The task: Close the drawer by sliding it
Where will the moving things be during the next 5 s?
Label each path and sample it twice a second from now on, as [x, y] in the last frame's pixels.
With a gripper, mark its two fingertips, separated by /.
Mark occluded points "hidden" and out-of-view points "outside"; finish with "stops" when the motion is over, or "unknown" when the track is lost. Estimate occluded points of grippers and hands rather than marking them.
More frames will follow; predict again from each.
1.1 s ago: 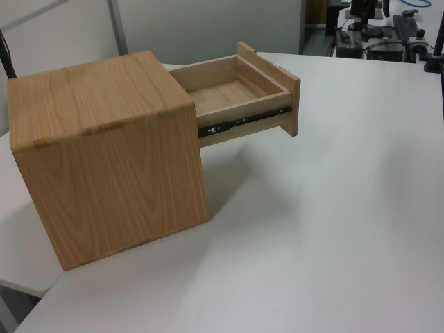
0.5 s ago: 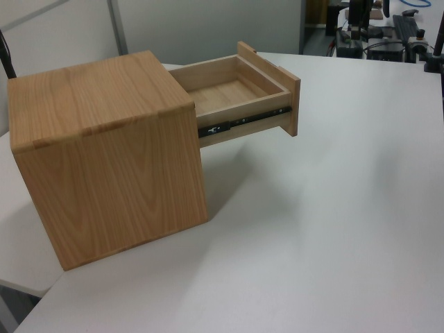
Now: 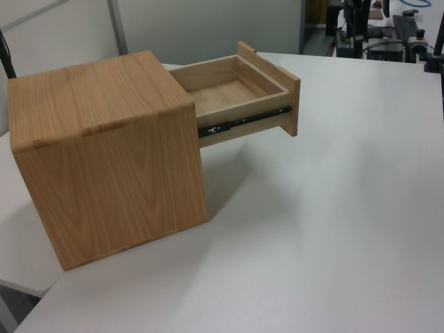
wooden drawer: [230, 96] [230, 96] [230, 96] [220, 99] [193, 105] [161, 113] [140, 118] [125, 122] stops
gripper: [351, 37]/[358, 49] [333, 54]/[338, 58] [300, 73]/[300, 73] [277, 83]/[277, 83] [252, 90]/[252, 90] [221, 108]/[221, 109] [200, 121]/[200, 121] [184, 128]/[184, 128] [182, 127]/[182, 127] [220, 109]/[219, 116] [309, 64]/[307, 77]

